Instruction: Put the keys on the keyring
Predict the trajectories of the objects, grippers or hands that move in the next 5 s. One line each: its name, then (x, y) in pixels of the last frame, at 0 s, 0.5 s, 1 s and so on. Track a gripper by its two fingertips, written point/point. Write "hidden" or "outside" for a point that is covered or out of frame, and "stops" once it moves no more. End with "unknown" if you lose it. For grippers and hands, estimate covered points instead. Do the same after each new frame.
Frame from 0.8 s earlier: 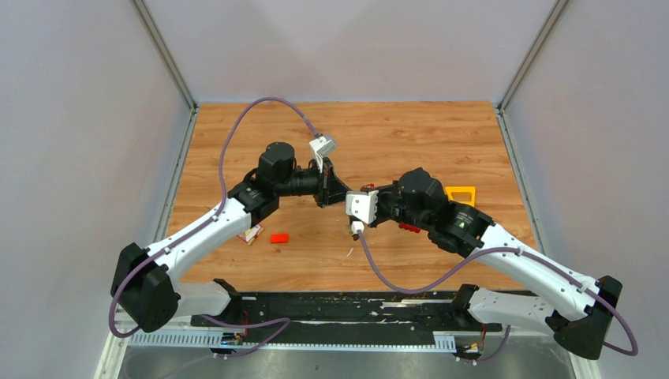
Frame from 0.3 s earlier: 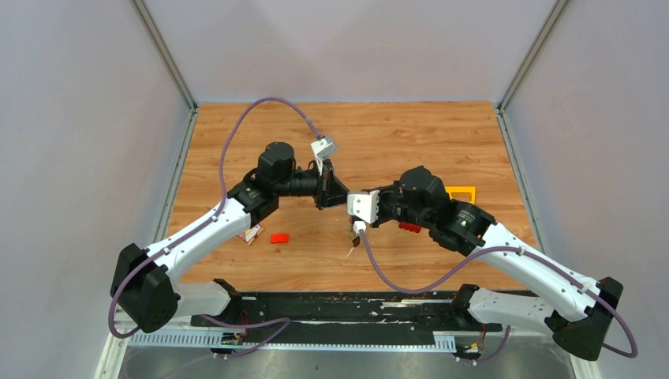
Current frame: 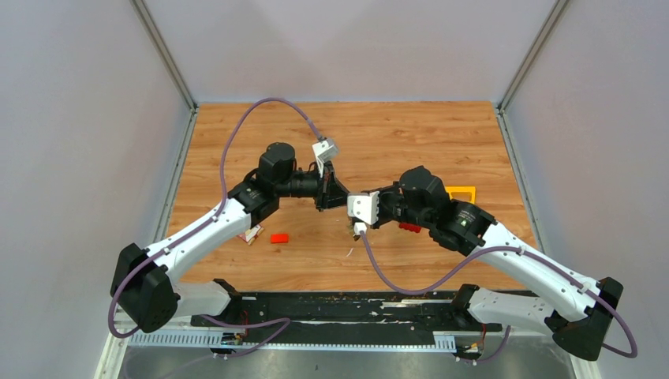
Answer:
metal keyring with colour-tagged keys: (356, 215) (355, 218) (355, 217) (357, 213) (359, 206) (353, 219) (341, 223) (357, 222) (366, 226) (372, 230) (375, 230)
robot's left gripper: (358, 201)/(358, 201) (357, 205)/(357, 205) (356, 203)/(356, 203) (356, 198)/(356, 198) (355, 198)/(358, 205) (326, 179)/(336, 197) (311, 173)/(324, 193) (309, 171)/(323, 192) (309, 175)/(323, 196) (310, 175)/(324, 197) (296, 165)/(316, 187)
robot's right gripper: (362, 193)/(362, 192) (362, 197)/(361, 196) (362, 195)/(362, 194) (363, 191)/(363, 190) (372, 186)/(372, 186) (363, 193)/(362, 193) (362, 201)/(362, 201) (388, 219)/(388, 218) (404, 238)/(404, 236) (406, 245)/(405, 228) (400, 215)/(412, 187)

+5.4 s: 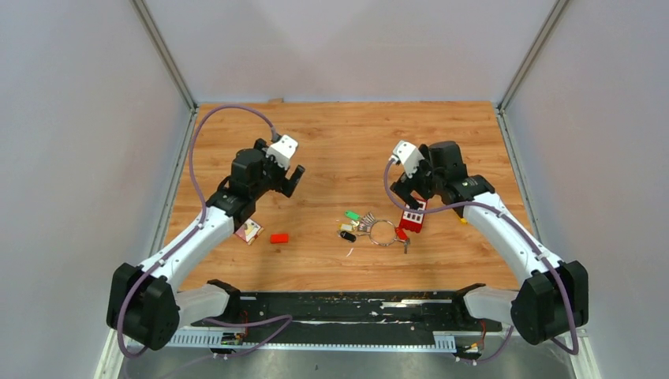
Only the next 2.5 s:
robot's left gripper: (273, 158)/(297, 174) (260, 157)/(287, 168) (257, 155)/(283, 164) (249, 147)/(277, 159) (239, 153)/(267, 165) (233, 167)/(263, 179)
robot's right gripper: (404, 196)/(423, 171) (403, 162)/(430, 144) (408, 158)/(439, 146) (413, 152)/(446, 140) (425, 152)/(460, 143) (433, 176)/(469, 169)

